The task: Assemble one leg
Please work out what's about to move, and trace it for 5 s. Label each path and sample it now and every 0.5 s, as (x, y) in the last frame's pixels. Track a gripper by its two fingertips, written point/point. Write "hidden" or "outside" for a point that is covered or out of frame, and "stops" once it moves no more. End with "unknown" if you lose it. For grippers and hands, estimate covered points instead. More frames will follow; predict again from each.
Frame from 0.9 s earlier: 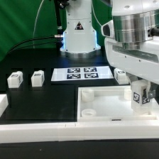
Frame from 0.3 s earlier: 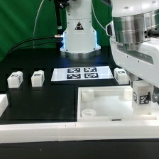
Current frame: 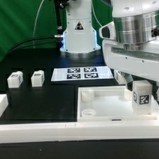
gripper: (133, 91)/(158, 98) (131, 93)/outside (129, 96)/outside (137, 95)/(152, 93) (137, 95)/(151, 94) (137, 94)/(150, 96) (141, 93)/(150, 97) (143, 93)/(149, 98) (135, 91)/(157, 100) (128, 93)/outside (128, 95)/outside

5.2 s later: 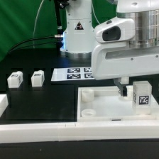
white table leg with tags: (142, 99) (142, 99) (141, 99) (141, 99) (142, 100) (143, 100) (143, 100) (143, 100) (143, 100) (140, 100) (137, 101)
white square tabletop: (117, 105) (117, 105) (117, 105) (117, 106) (117, 106) (117, 106) (117, 106) (117, 106) (117, 106) (115, 106) (112, 105)
gripper: (128, 95)/outside (136, 95)/(150, 93) (134, 94)/(149, 94) (134, 93)/(146, 95) (140, 92)/(145, 97) (142, 92)/(144, 98) (136, 90)/(151, 101) (132, 91)/outside (131, 93)/outside (133, 94)/(158, 92) (136, 94)/(150, 93)

